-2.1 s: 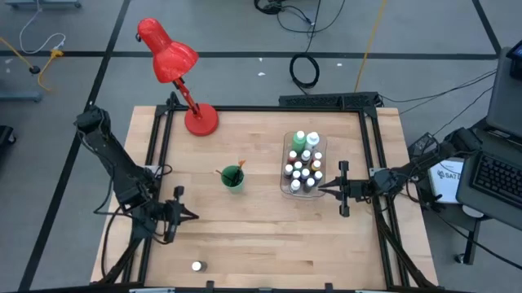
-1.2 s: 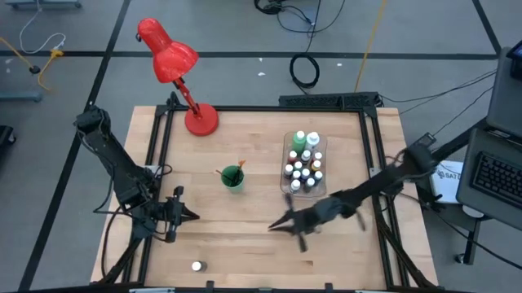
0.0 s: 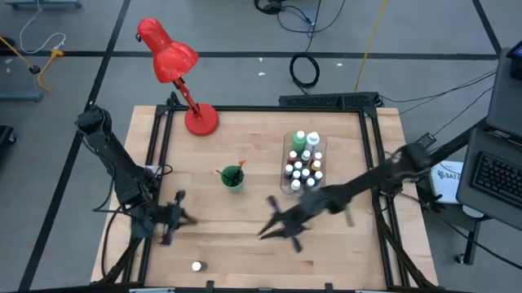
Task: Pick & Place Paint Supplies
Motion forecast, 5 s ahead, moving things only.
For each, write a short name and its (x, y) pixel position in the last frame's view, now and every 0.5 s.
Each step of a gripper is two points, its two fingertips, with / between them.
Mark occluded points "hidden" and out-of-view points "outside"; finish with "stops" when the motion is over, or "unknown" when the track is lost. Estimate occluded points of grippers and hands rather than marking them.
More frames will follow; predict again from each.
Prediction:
dark paint bottle with white cap: (200, 266) (200, 266) (200, 266) (200, 266) (200, 266) (202, 264) (210, 256) (267, 213) (287, 181) stops
robot's left gripper: (197, 225)/(197, 226) (185, 248)/(184, 249) (190, 258)/(180, 273) (202, 258)/(190, 276) (207, 259)/(195, 275) (207, 264)/(199, 274) (216, 256)/(212, 262) (272, 208)/(271, 214) (295, 172)/(294, 178) (295, 173)/(295, 178) (292, 177)/(291, 182)
robot's right gripper: (254, 239)/(252, 235) (302, 220)/(302, 218) (301, 219)/(301, 218) (301, 219)/(301, 218) (301, 219)/(300, 218) (301, 219)/(300, 218) (304, 225)/(304, 224) (308, 230)/(308, 230) (316, 225)/(315, 224) (317, 218)/(317, 218) (317, 218)/(317, 218)

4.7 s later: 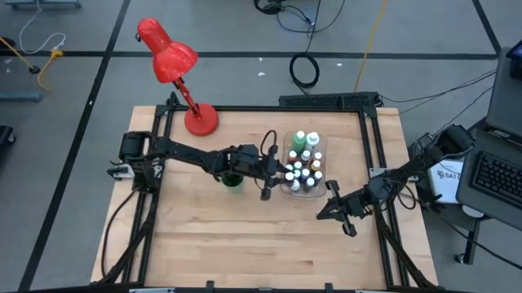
robot's left gripper: (293, 174)/(292, 180) (293, 178)/(292, 184) (293, 180)/(292, 185) (292, 176)/(291, 182) (294, 179)/(293, 184) (294, 176)/(292, 188) (256, 184)/(255, 192) (222, 170)/(222, 171) (204, 156)/(204, 156) (209, 168)/(209, 168) (209, 169)/(209, 169)
robot's right gripper: (317, 218)/(317, 218) (317, 218)/(317, 218) (317, 218)/(317, 218) (317, 218)/(317, 218) (317, 218)/(317, 218) (317, 218)/(317, 218) (311, 206)/(311, 205) (310, 186)/(310, 186) (324, 181)/(324, 181) (326, 173)/(326, 173) (324, 165)/(324, 165)

